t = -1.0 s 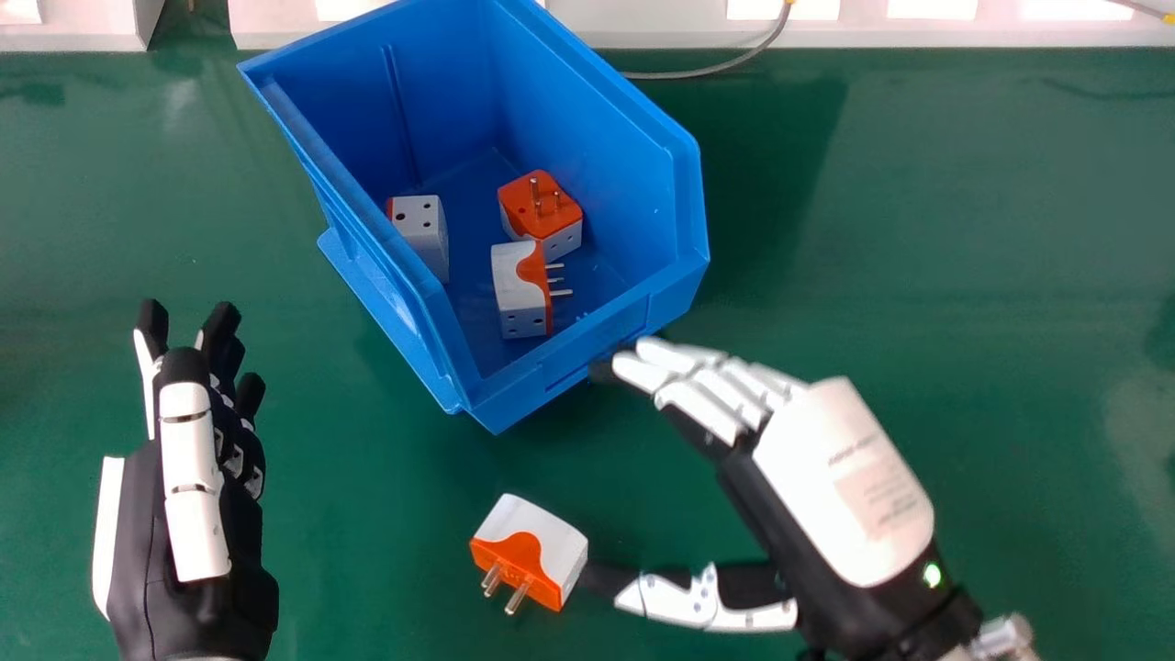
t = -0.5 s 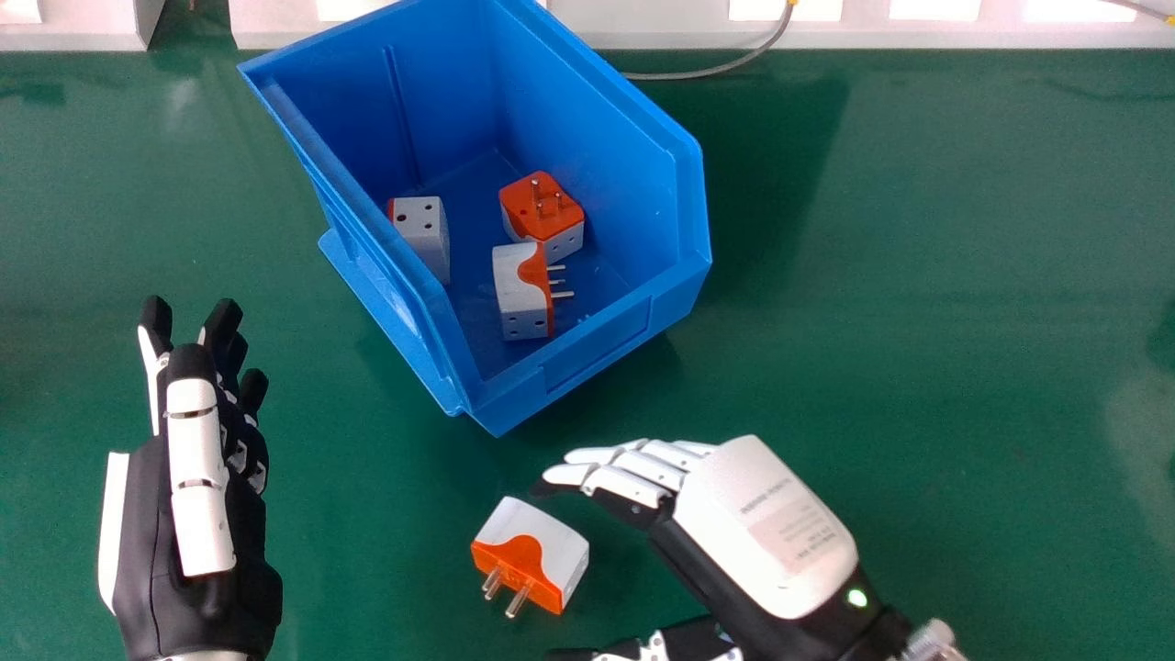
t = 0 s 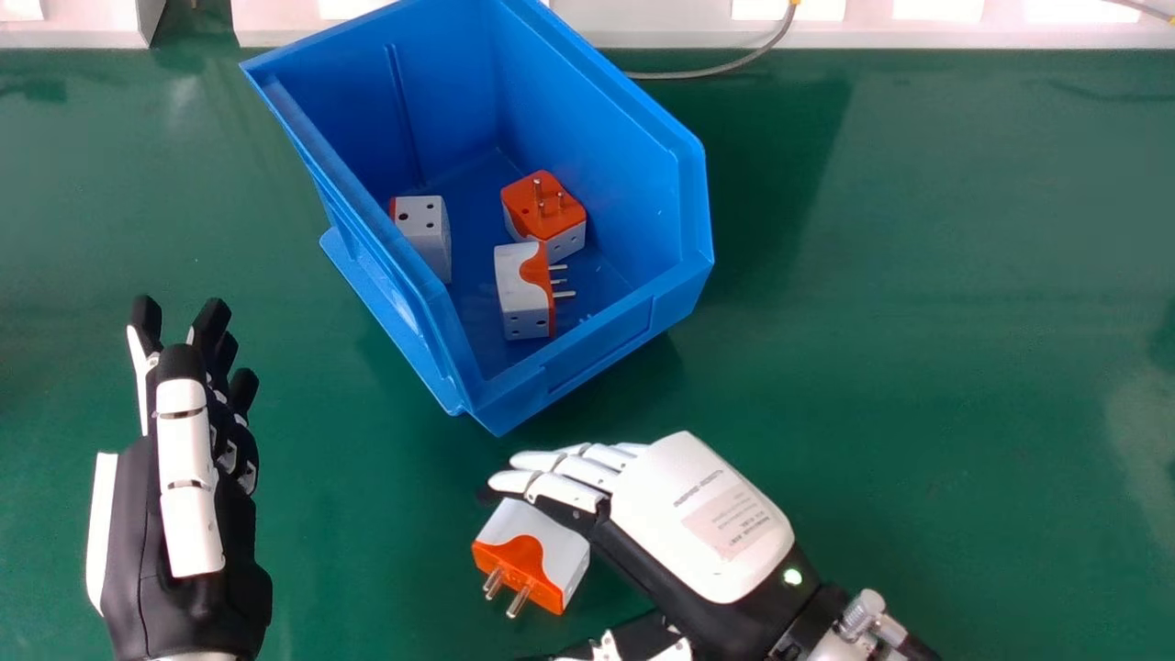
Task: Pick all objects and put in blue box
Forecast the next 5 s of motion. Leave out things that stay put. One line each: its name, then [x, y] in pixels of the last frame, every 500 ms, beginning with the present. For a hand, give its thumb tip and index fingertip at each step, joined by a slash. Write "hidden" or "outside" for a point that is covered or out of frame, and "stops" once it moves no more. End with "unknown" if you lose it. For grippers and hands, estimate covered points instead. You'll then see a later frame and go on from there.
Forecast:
white and orange plug adapter: [529, 553] [529, 553] [528, 550] [522, 535] [516, 521] [529, 522] [561, 562] [625, 506] [593, 390] [536, 264] [503, 187]
left robot hand: [180, 351]/[145, 301] [169, 353]/[138, 302] [159, 353]/[130, 301] [156, 344]/[121, 292] [152, 336]/[112, 283] [148, 328]/[106, 274] [144, 322]/[106, 269] [152, 323]/[114, 270] stops
right robot hand: [512, 659]/[483, 494] [504, 658]/[476, 491] [496, 650]/[469, 487] [488, 623]/[467, 482] [480, 596]/[464, 477] [491, 596]/[477, 491] [524, 639]/[507, 529] [575, 586]/[564, 467] [542, 467]/[534, 350] [486, 337]/[480, 225] [457, 255]/[452, 149]

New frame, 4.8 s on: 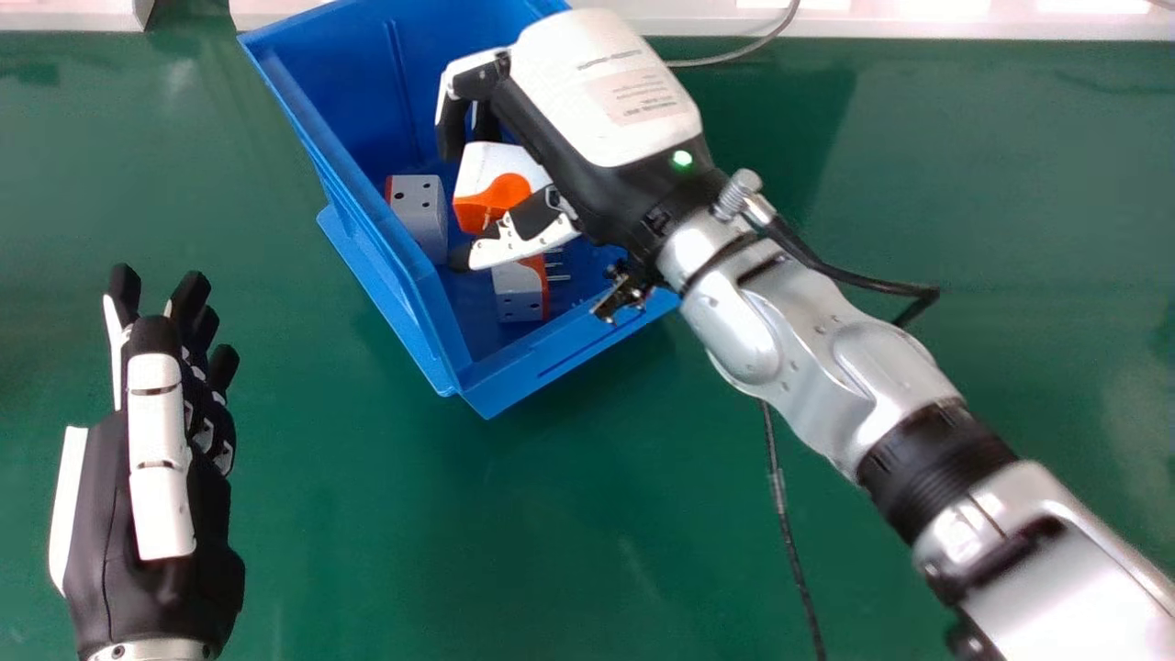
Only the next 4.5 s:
white and orange plug adapter: [501, 189] [506, 183] [512, 194] [520, 228] [502, 298] [497, 314] stops
white and orange plug adapter: [525, 286] [525, 286] [525, 286] [525, 286] [522, 263] stops
left robot hand: [154, 323]/[123, 270] [152, 330]/[120, 277] [155, 337]/[122, 285] [167, 345]/[132, 295] [172, 340]/[135, 289] [169, 333]/[132, 281] [164, 326]/[128, 274] [163, 326]/[126, 273] [165, 331]/[125, 275] [166, 336]/[124, 276]
right robot hand: [453, 259]/[448, 151] [463, 249]/[457, 147] [469, 250]/[464, 153] [470, 270]/[469, 174] [444, 259]/[444, 100] [457, 241]/[468, 51] [482, 222]/[506, 15] [563, 264]/[603, 45] [682, 347]/[738, 120] [801, 430]/[873, 196]

